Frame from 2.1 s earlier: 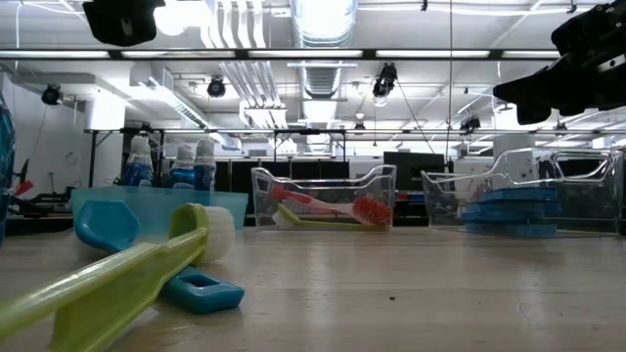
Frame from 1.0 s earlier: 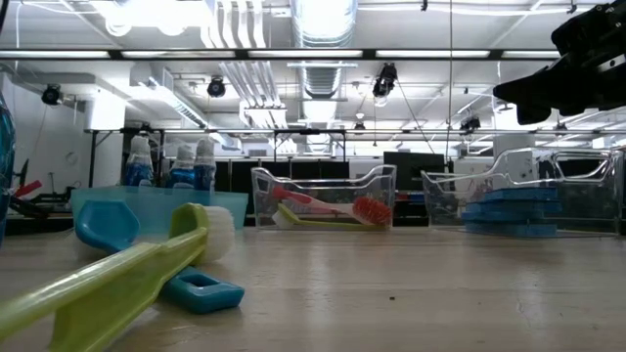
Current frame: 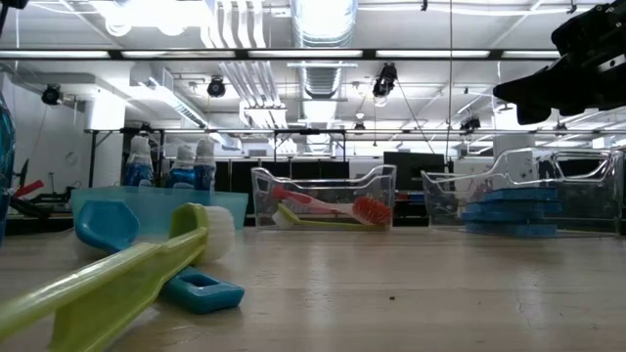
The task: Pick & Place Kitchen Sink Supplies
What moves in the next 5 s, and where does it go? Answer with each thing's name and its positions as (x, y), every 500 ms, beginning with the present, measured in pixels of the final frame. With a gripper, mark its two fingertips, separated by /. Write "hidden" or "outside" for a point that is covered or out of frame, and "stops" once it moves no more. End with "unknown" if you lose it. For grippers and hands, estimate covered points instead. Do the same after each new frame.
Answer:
blue dish soap bottle: (2, 161) (2, 161) (2, 161) (1, 160) (2, 160) (18, 138) (78, 93) (142, 102) (174, 127) (166, 142) (152, 167)
robot's left gripper: outside outside outside outside outside outside (81, 12)/outside (151, 44)/(152, 35) (168, 76)/(171, 71) (162, 92)/(166, 89) (151, 122)/(154, 120)

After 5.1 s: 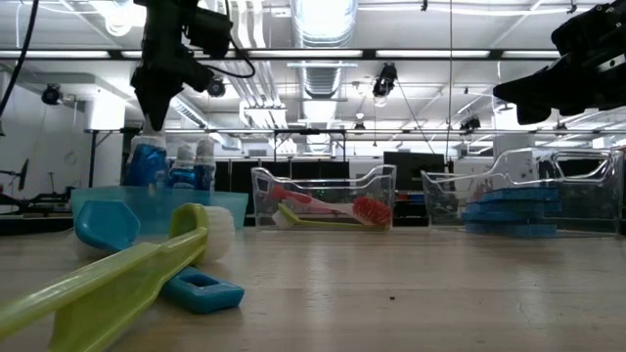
robot's left gripper: (149, 128)/(153, 127) (156, 134)/(159, 133) (154, 141)/(158, 141) (155, 132)/(161, 131) (162, 108)/(169, 103) (206, 53)/(206, 34) outside (266, 61)/(236, 37) (277, 97)/(220, 79) (258, 166)/(184, 166) (244, 201)/(168, 211)

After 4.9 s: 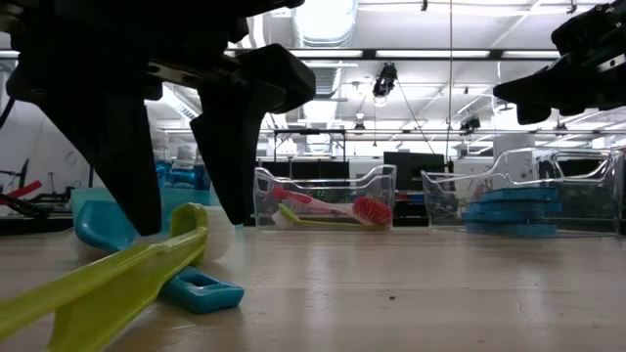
lime green dish brush: (125, 275) (169, 261) (213, 248) (253, 199) (289, 123) (313, 106) (319, 123) (324, 140) (326, 153) (325, 164) (325, 174)
blue dish brush: (155, 257) (142, 259) (130, 261) (122, 262) stops
robot's left gripper: (245, 201)/(167, 211) (210, 241)/(149, 256) (200, 238)/(173, 244) (204, 195)/(198, 196) (274, 114)/(271, 116) (299, 89)/(298, 91) (306, 113)/(306, 115) (313, 134)/(313, 136) (315, 152)/(315, 154) (313, 170)/(313, 171) (315, 173)/(315, 174)

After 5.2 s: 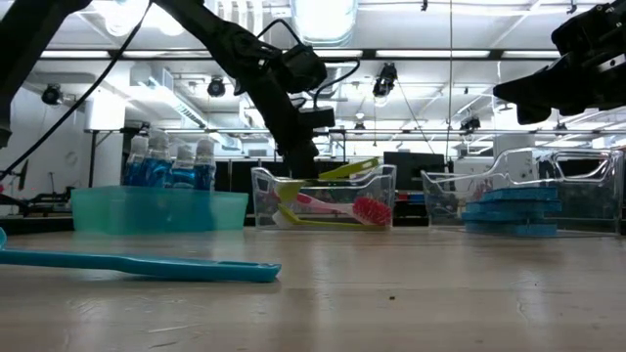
lime green dish brush: (325, 178) (327, 207) stops
blue dish brush: (122, 262) (122, 262) (122, 262) (122, 262) (122, 262) (122, 262) (122, 261) (121, 259) (119, 256) (124, 250) (127, 249)
robot's left gripper: (315, 174)/(315, 175) (313, 176)/(314, 178) (309, 161)/(311, 163) (287, 133)/(288, 133) (251, 95)/(236, 69) (201, 100)/(171, 66) (150, 171)/(100, 140) (134, 210)/(77, 201) (113, 246)/(52, 252) (128, 241)/(89, 249) (115, 248)/(106, 250)

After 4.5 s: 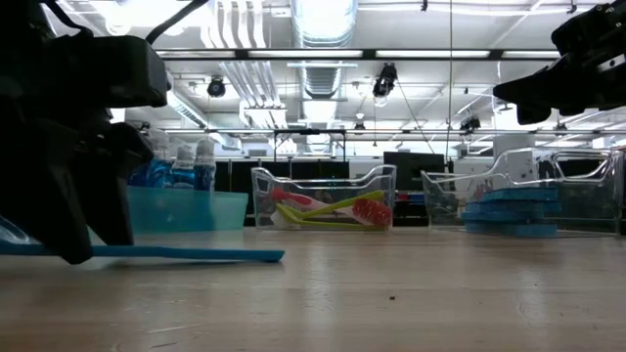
blue dish brush: (124, 250) (127, 249) (165, 214) (240, 176) (308, 140) (319, 133) (317, 155) (317, 174) (317, 189) (317, 203) (317, 206)
robot's left gripper: (128, 241)/(89, 249) (115, 248)/(106, 250) (158, 211)/(153, 212) (231, 175)/(229, 175) (310, 133)/(310, 135) (310, 130)/(311, 131) (311, 147)/(313, 147) (310, 169)/(312, 169) (310, 180)/(311, 180) (305, 179)/(309, 181) (312, 160)/(318, 159)

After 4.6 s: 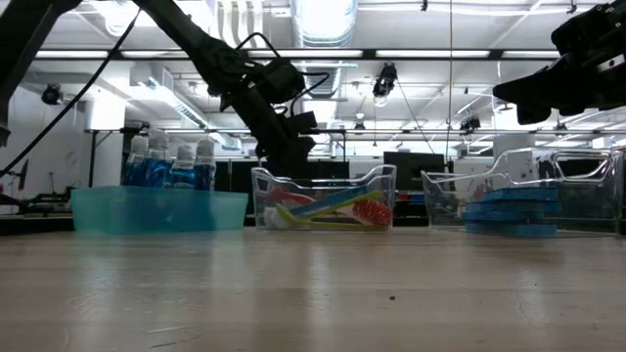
robot's left gripper: (305, 179)/(310, 181) (318, 148)/(323, 147) (332, 81)/(332, 81) (257, 25)/(257, 25) (197, 13)/(197, 13) (169, 18)/(169, 18) (135, 14)/(134, 14) (140, 88)/(140, 88) stops

